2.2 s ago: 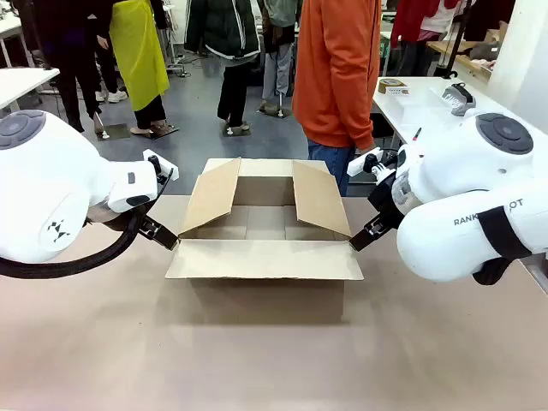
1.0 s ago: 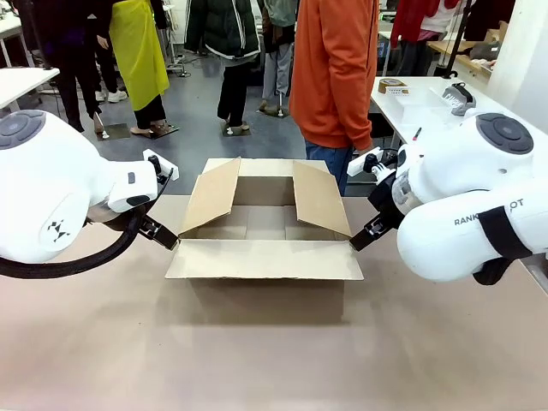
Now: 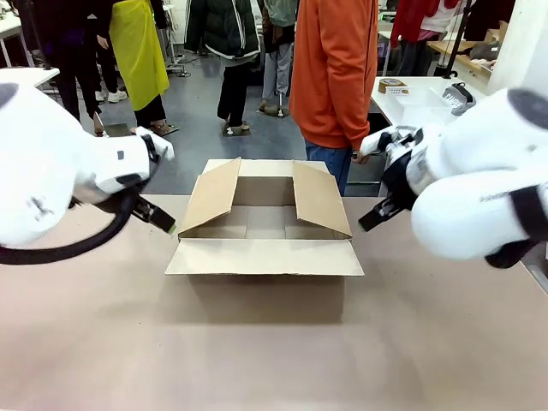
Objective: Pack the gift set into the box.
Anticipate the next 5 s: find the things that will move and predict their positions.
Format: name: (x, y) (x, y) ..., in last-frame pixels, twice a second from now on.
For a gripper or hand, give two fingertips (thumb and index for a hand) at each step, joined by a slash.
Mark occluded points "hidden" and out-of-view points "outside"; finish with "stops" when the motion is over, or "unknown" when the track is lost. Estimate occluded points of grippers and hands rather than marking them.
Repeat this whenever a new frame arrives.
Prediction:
red-capped marker: (417, 134) (417, 134) (417, 134) (417, 130) (417, 127) (416, 123) (416, 121) hidden hidden hidden hidden
hand on the left: (368, 157)/(361, 163) (375, 147)/(368, 154) (407, 112)/(398, 118) (411, 110)/(407, 115) (415, 107)/(415, 111) (419, 105)/(424, 108) (426, 105)/(435, 108) (446, 118)/(454, 123) outside (422, 105)/(431, 105) (417, 102)/(426, 104)
robot's left gripper: (171, 234)/(140, 216) (119, 202)/(94, 195) (16, 192)/(29, 218) (17, 184)/(34, 215) (17, 184)/(34, 215) (34, 180)/(47, 213) (159, 160)/(143, 187) (153, 159)/(137, 186) (189, 158)/(154, 170) (220, 170)/(182, 176) (236, 166)/(199, 174)
robot's right gripper: (390, 210)/(361, 229) (444, 202)/(415, 198) (536, 214)/(545, 178) outside outside (515, 207)/(519, 170) (375, 210)/(350, 193) (376, 208)/(351, 191) (353, 203)/(320, 187) (347, 197)/(310, 180) (342, 209)/(305, 195)

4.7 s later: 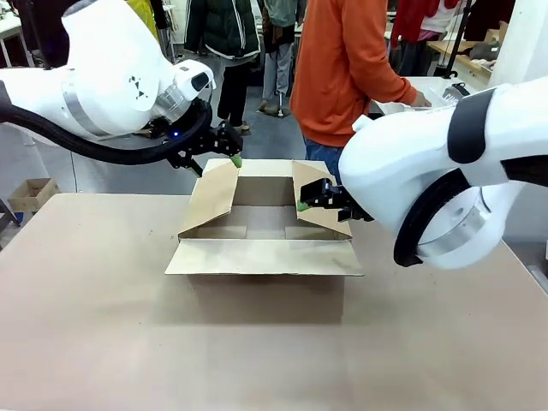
grey zippered pouch: (459, 98) (459, 98) hidden hidden hidden (459, 98) (459, 98) (459, 98) (459, 93) (460, 83) (461, 75)
hand on the left: (422, 105)/(431, 105) (414, 99)/(422, 103) (466, 90)/(474, 94) outside outside (423, 96)/(430, 99) (413, 100)/(420, 103) (435, 86)/(441, 84) (447, 78)/(454, 77) (453, 76)/(460, 78) (458, 74)/(466, 78)
robot's left gripper: (237, 165)/(200, 174) (235, 169)/(197, 175) (244, 177)/(204, 175) (247, 191)/(209, 185) (231, 186)/(193, 178) (206, 168)/(165, 162) (172, 169)/(130, 170) (158, 185)/(121, 197) stops
robot's right gripper: (339, 216)/(302, 203) (343, 205)/(306, 191) (343, 205)/(306, 191) (343, 205)/(306, 191) (343, 205)/(306, 191) (343, 205)/(306, 191) (343, 205)/(306, 191) (343, 205)/(306, 191) (343, 206)/(305, 193) (361, 192)/(319, 195) (314, 155)/(272, 160)

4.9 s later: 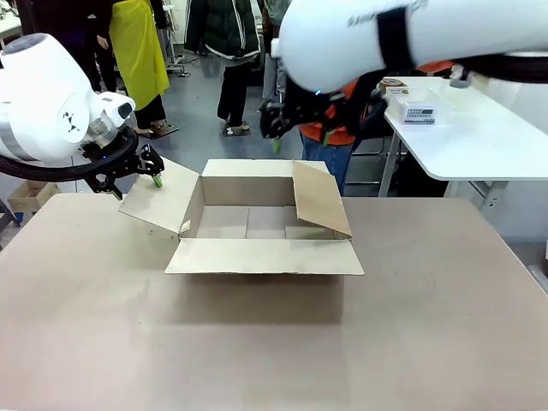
white plastic basket: (417, 104) hidden hidden hidden hidden hidden hidden (388, 103) (375, 113) (352, 116) (299, 134)
grey zippered pouch: (461, 75) hidden hidden hidden hidden hidden hidden (397, 91) (381, 103) (360, 110) (311, 126)
white digital clock: (419, 112) hidden hidden hidden hidden hidden hidden (371, 103) (353, 112) (321, 114) (268, 127)
hand on the left: (458, 74)/(466, 78) outside outside outside outside outside outside (364, 92)/(371, 105) (341, 100)/(344, 115) (307, 102)/(307, 119) (253, 114)/(244, 123)
hand on the right: outside outside outside outside outside outside outside (406, 81)/(417, 85) (400, 91)/(409, 95) (386, 98)/(396, 104) (349, 116)/(360, 127)
robot's right gripper: (323, 144)/(280, 149) (310, 177)/(271, 188) (328, 185)/(292, 198) (336, 181)/(301, 193) (359, 165)/(321, 173) (396, 178)/(357, 172) (396, 203)/(363, 186) (399, 198)/(365, 183) stops

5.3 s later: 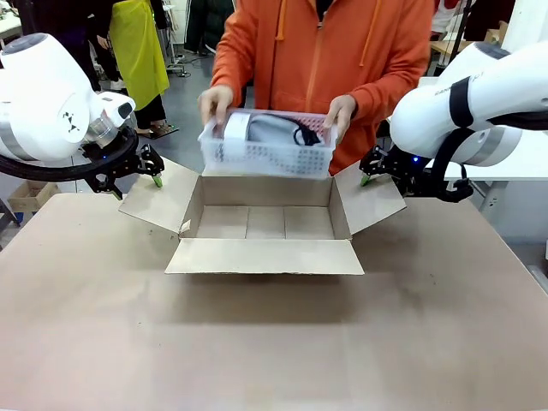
brown cardboard box: (265, 233) (265, 233) (265, 233) (265, 233) (265, 233) (265, 233) (265, 233) (265, 233) (266, 235) (267, 237) (269, 245)
white plastic basket: (268, 144) (265, 210) (265, 218) (265, 218) (265, 218) (265, 218) (265, 218) (265, 218) hidden hidden hidden
grey zippered pouch: (283, 135) (276, 205) (277, 214) (277, 214) (277, 214) (277, 214) (277, 214) (277, 214) hidden hidden hidden
white digital clock: (236, 135) (229, 206) (230, 215) (230, 215) (230, 215) (230, 215) hidden hidden hidden hidden hidden
black pen: (218, 149) (212, 215) (214, 223) (214, 223) (214, 223) (214, 223) hidden hidden hidden hidden hidden
hand on the left: (221, 121)/(205, 125) (210, 193)/(196, 205) (244, 146)/(232, 159) (227, 173)/(218, 181) (221, 174)/(212, 183) (203, 177)/(194, 186) (200, 163)/(205, 187) (207, 188)/(209, 206) (206, 208)/(200, 222) (211, 209)/(193, 233) (236, 193)/(211, 203)
hand on the right: (327, 126)/(338, 140) (313, 189)/(330, 201) (305, 138)/(310, 157) (329, 172)/(335, 181) (330, 172)/(337, 181) (343, 176)/(351, 185) (341, 156)/(334, 182) (330, 162)/(325, 184) (315, 172)/(320, 187) (292, 186)/(305, 191) (310, 214)/(325, 228)
robot's left gripper: (158, 184)/(121, 196) (158, 184)/(121, 196) (158, 184)/(121, 196) (168, 161)/(134, 178) (40, 114)/(49, 155) (23, 119)/(41, 162) stops
robot's right gripper: (399, 197)/(365, 182) (399, 197)/(365, 182) (399, 197)/(365, 182) (392, 179)/(360, 160) (482, 161)/(490, 117) (490, 180)/(504, 135) (492, 174)/(507, 129) stops

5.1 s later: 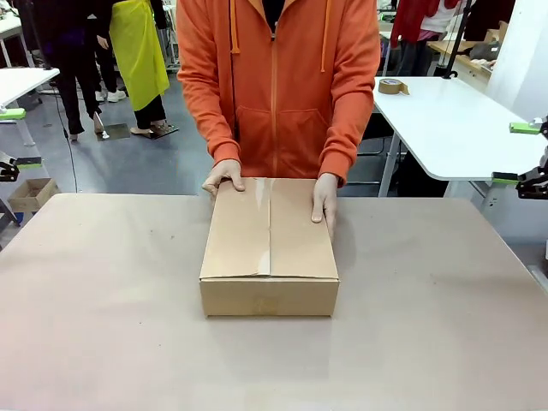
hand on the left: (242, 189)/(216, 195) (243, 190)/(216, 198) (242, 189)/(214, 203) (242, 189)/(214, 203) (242, 189)/(215, 203) (242, 189)/(215, 202) (242, 189)/(216, 201) (250, 187)/(227, 198) (263, 184)/(245, 193) (276, 180)/(264, 187) (293, 173)/(284, 179)
hand on the right: (316, 220)/(330, 237) (307, 196)/(325, 215) (307, 190)/(325, 210) (307, 190)/(325, 210) (308, 190)/(325, 210) (308, 190)/(325, 209) (308, 190)/(324, 207) (308, 188)/(322, 201) (308, 184)/(320, 192) (308, 180)/(317, 184) (336, 142)/(344, 143)
robot's left gripper: (24, 118)/(40, 161) (24, 118)/(40, 161) (134, 153)/(147, 179) (158, 172)/(169, 188) (196, 195)/(201, 179) (229, 217)/(229, 186) (239, 231)/(240, 203) stops
robot's right gripper: (492, 175)/(506, 130) (490, 175)/(504, 130) (363, 186)/(361, 163) (343, 204)/(343, 196) (302, 196)/(311, 222) (294, 195)/(297, 224) (293, 206)/(295, 230) (296, 212)/(297, 235) stops

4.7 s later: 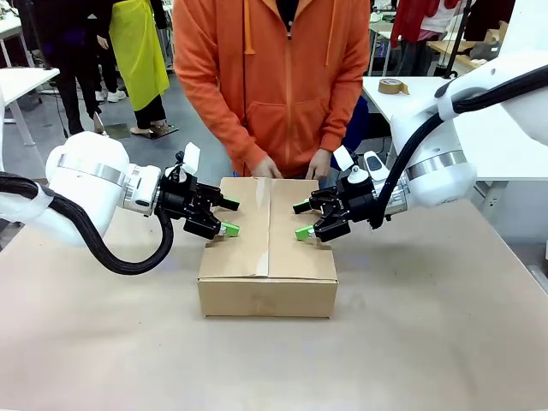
brown packing tape roll: (390, 86) (390, 86) (374, 87) (334, 89) (301, 95) (294, 113) (287, 132) (281, 147) (276, 150) (275, 150) (273, 154)
hand on the left: (281, 179)/(271, 185) (302, 169)/(292, 175) (311, 147)/(304, 158) (302, 107)/(305, 130) (292, 90)/(302, 120) (281, 166)/(281, 183) (270, 242)/(260, 245) (265, 297)/(256, 300) (285, 288)/(272, 301) (305, 262)/(278, 293) (296, 196)/(281, 232)
hand on the right: (308, 178)/(316, 181) (354, 119)/(362, 118) (368, 83)/(377, 84) (335, 83)/(347, 94) (307, 87)/(320, 105) (298, 104)/(309, 121) (288, 122)/(298, 137) (282, 142)/(292, 156) (278, 146)/(288, 159) (276, 149)/(286, 161) (274, 156)/(284, 166)

